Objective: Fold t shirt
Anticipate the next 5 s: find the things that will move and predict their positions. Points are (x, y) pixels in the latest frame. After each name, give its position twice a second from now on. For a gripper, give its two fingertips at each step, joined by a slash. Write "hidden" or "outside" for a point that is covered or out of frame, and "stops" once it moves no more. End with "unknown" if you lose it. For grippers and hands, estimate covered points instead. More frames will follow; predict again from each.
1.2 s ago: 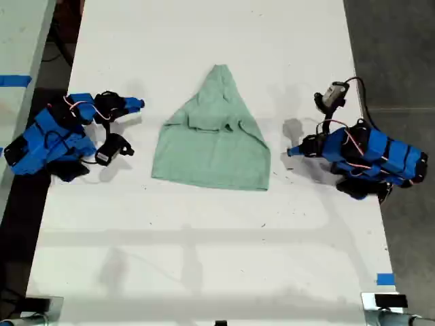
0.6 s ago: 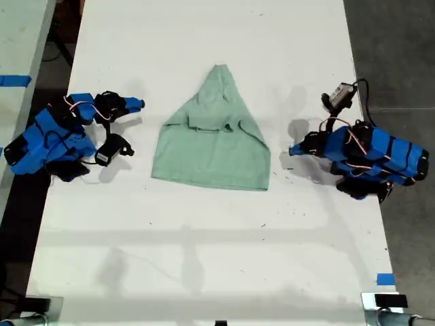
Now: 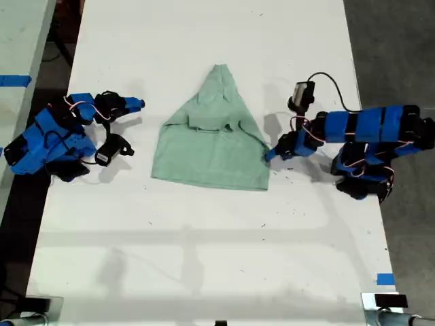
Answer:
green t-shirt: (213, 141) (217, 142) (228, 145) (231, 146) (227, 146) stops
robot's right gripper: (283, 157)/(272, 155) (272, 157)/(267, 156) (292, 150)/(292, 149) (272, 141)/(271, 141) (239, 153)/(233, 154) (244, 142)/(233, 142) (280, 147)/(279, 147) (286, 152)/(285, 152) (294, 149)/(293, 149) stops

